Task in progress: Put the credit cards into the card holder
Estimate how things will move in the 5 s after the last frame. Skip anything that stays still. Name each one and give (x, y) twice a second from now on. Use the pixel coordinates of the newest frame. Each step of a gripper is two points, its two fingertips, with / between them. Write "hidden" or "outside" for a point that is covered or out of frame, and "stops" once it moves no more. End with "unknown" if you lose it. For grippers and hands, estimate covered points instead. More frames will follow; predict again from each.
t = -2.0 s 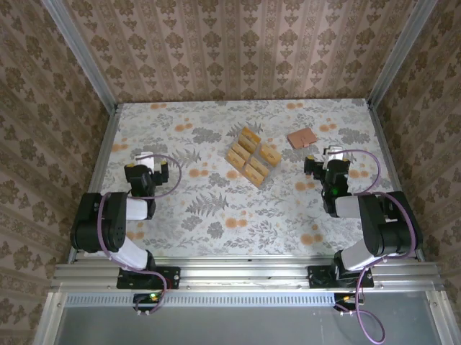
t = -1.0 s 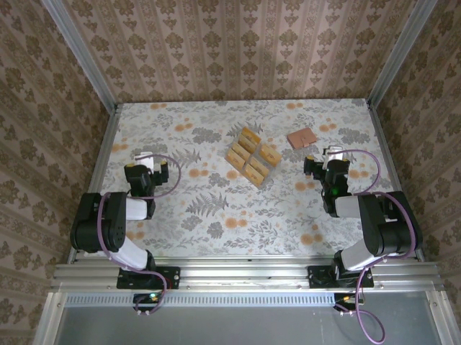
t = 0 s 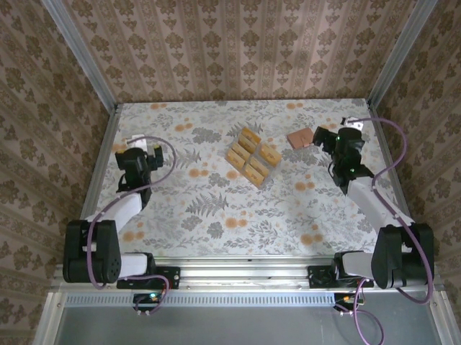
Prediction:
robot's left gripper: (126, 151)/(153, 148) (145, 143)/(171, 139) (169, 144)/(194, 143) (178, 142)/(203, 142) (183, 142)/(208, 144) (188, 143)/(212, 145) (191, 145)/(215, 148) (193, 146)/(217, 149) (195, 146)/(219, 150) stops
robot's right gripper: (323, 129)/(349, 138) (314, 126)/(334, 135) (312, 133)/(323, 143) (316, 141)/(322, 150) (312, 137)/(316, 144) (312, 138)/(312, 139) (317, 124)/(317, 125) (311, 127)/(318, 138) (311, 131)/(316, 140) (309, 131)/(313, 136) (310, 134)/(310, 135)

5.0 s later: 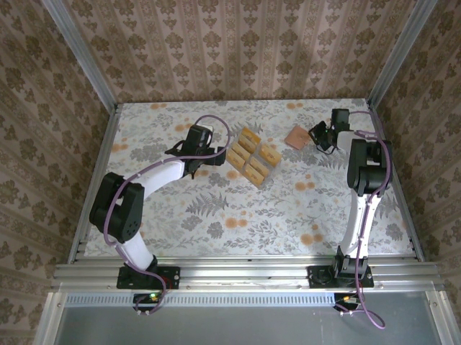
pink leather card holder: (297, 138) (298, 141) (291, 136) (284, 131) (256, 129) (225, 136) (214, 136) (216, 136) (212, 141) (214, 146) (215, 147)
robot's left gripper: (196, 149)/(220, 152) (197, 149)/(221, 153) (199, 149)/(223, 152) (205, 141)/(228, 144) (205, 125)/(222, 124) (203, 127)/(215, 122) (208, 123)/(212, 120) (209, 123)/(211, 122) (206, 127)/(206, 127) (208, 134)/(209, 133) (209, 133)/(210, 133)
robot's right gripper: (310, 134)/(310, 135) (311, 133)/(311, 134) (318, 140)/(318, 140) (315, 122)/(315, 123) (268, 117)/(268, 117) (230, 123)/(230, 123) (225, 122)/(225, 123) (224, 121)/(225, 121) (233, 127)/(243, 133) (214, 147)/(232, 146) (214, 147)/(228, 146)

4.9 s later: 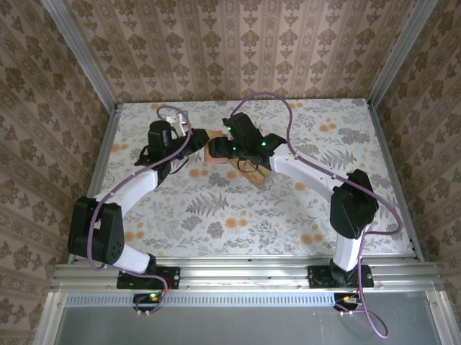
pink leather card holder: (215, 147) (213, 147) (215, 147) (215, 147) (216, 147) (219, 153) (214, 171) (207, 189) (209, 194) (213, 194) (217, 195)
robot's left gripper: (209, 133)/(210, 133) (209, 133)/(209, 133) (209, 133)/(209, 133) (209, 133)/(210, 133) (210, 133)/(210, 133) (206, 139)/(208, 138) (205, 157)/(211, 154) (203, 173)/(210, 169) (197, 175)/(206, 172) (197, 184)/(208, 182) (196, 186)/(208, 184)
robot's right gripper: (213, 147)/(229, 146) (228, 145)/(229, 145) (236, 144)/(247, 145) (228, 143)/(239, 145) (232, 147)/(232, 147) (233, 145)/(233, 145) (215, 159)/(215, 159) (221, 185)/(221, 185) (238, 187)/(238, 187) (245, 191)/(245, 191) (248, 192)/(249, 192)

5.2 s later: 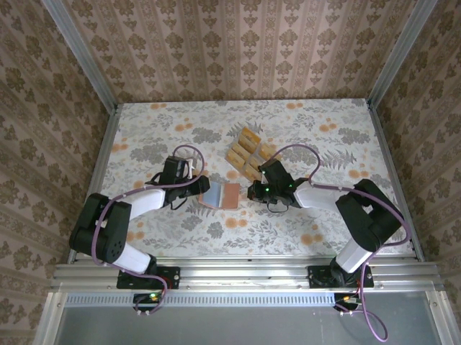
pink leather card holder: (219, 195) (217, 195) (215, 195) (216, 195) (217, 194) (218, 193) (219, 192) (218, 192) (218, 191) (215, 191) (210, 191)
robot's left gripper: (200, 185)/(208, 183) (204, 182)/(204, 182) (203, 182)/(203, 182) (201, 180)/(206, 179) (196, 178)/(205, 176) (197, 177)/(204, 175) (203, 173)/(213, 171) (196, 178)/(204, 177) (207, 169)/(220, 170) (197, 181)/(209, 182) (182, 189)/(194, 188)
robot's right gripper: (249, 194)/(249, 194) (248, 191)/(256, 193) (232, 184)/(238, 185) (227, 199)/(231, 200) stops

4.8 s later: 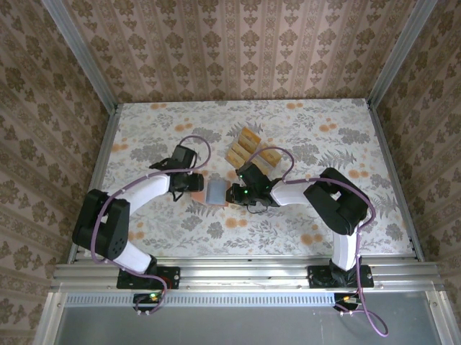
clear stand with gold credit cards: (253, 157) (253, 157) (253, 157) (253, 157) (253, 157) (253, 157) (253, 157) (253, 157) (264, 156) (279, 154) (285, 154)
robot's right gripper: (228, 197)/(230, 198) (228, 197)/(231, 198) (228, 197)/(231, 198) (228, 194)/(235, 195) (235, 170)/(247, 172) (252, 149)/(268, 150) (226, 164)/(236, 164) (222, 167)/(231, 167) (231, 164)/(239, 164) (253, 157)/(261, 158) (236, 177)/(249, 178)

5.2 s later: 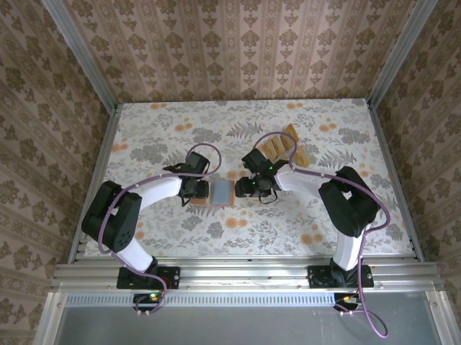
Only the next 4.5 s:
pink leather card holder: (212, 192) (215, 191) (223, 186) (229, 182) stops
robot's left gripper: (191, 191)/(203, 192) (192, 191)/(204, 191) (199, 181)/(210, 181) (202, 176)/(214, 177) (203, 175)/(214, 177) (200, 178)/(211, 180) (200, 183)/(212, 184) (201, 183)/(213, 184) (201, 182)/(212, 183) (202, 172)/(214, 173)
robot's right gripper: (240, 192)/(252, 192) (247, 189)/(247, 189) (259, 179)/(259, 179) (260, 186)/(263, 186) (250, 163)/(260, 166) (241, 177)/(249, 178) (238, 177)/(246, 178) (236, 175)/(243, 176) stops

